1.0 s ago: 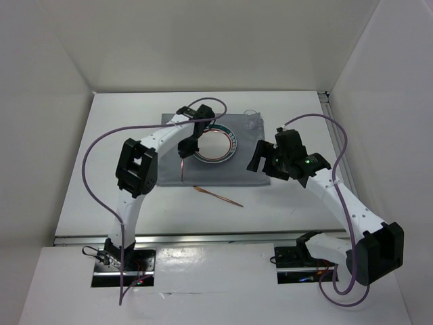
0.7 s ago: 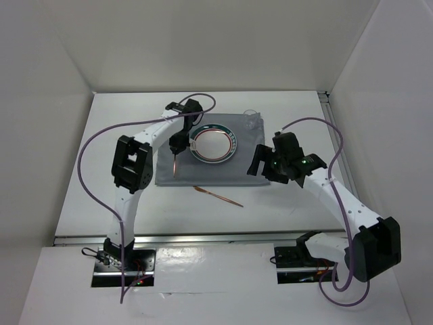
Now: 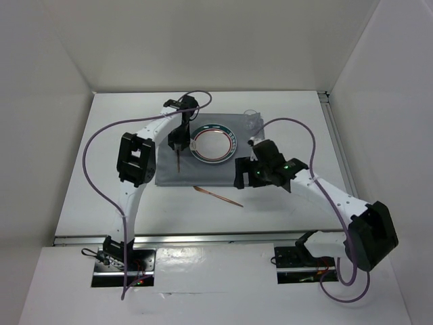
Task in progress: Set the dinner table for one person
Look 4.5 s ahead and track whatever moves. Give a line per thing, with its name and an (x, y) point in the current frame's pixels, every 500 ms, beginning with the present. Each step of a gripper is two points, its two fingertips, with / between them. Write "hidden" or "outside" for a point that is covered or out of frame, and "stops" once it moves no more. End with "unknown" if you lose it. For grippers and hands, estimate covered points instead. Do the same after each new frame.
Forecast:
copper knife: (218, 196) (218, 196) (218, 197) (217, 200) (218, 202) (233, 177) (242, 162) (246, 153) stops
robot's left gripper: (173, 149)/(182, 149) (168, 137)/(188, 137) (161, 147)/(183, 144) (162, 148)/(183, 145) (160, 147)/(182, 145) (158, 147)/(179, 143) (154, 146)/(176, 142) stops
robot's right gripper: (235, 184)/(254, 182) (220, 189)/(233, 182) (216, 201)/(225, 194) (216, 201)/(218, 200) (219, 211)/(220, 209) (228, 180)/(229, 179) (245, 164)/(247, 164) (246, 154)/(247, 155) (244, 154)/(253, 155) (257, 128)/(279, 134)

